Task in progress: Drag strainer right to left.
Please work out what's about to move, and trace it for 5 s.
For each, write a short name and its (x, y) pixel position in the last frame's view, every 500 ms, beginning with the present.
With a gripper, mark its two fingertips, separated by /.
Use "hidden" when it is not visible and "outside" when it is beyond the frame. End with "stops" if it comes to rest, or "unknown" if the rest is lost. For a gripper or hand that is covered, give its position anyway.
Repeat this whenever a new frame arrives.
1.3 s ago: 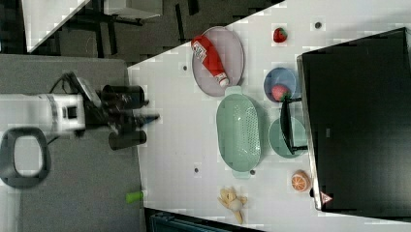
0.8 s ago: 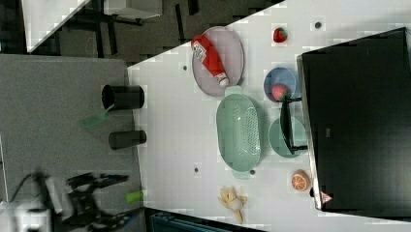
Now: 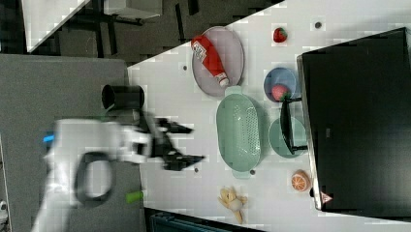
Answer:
green oval strainer: (238, 132) (238, 132) (238, 132) (234, 134) (227, 136) (220, 139) (210, 140) (200, 142) (190, 144) (183, 144) (176, 145)
black robot gripper: (193, 131)/(205, 157) (213, 127)/(222, 153) (233, 124)/(240, 148) (236, 123)/(241, 148) (227, 125)/(232, 149) (218, 127)/(222, 150) (207, 129)/(210, 151) (198, 131)/(201, 153) (189, 133)/(192, 155) (184, 134)/(186, 155) (178, 134)/(181, 155)

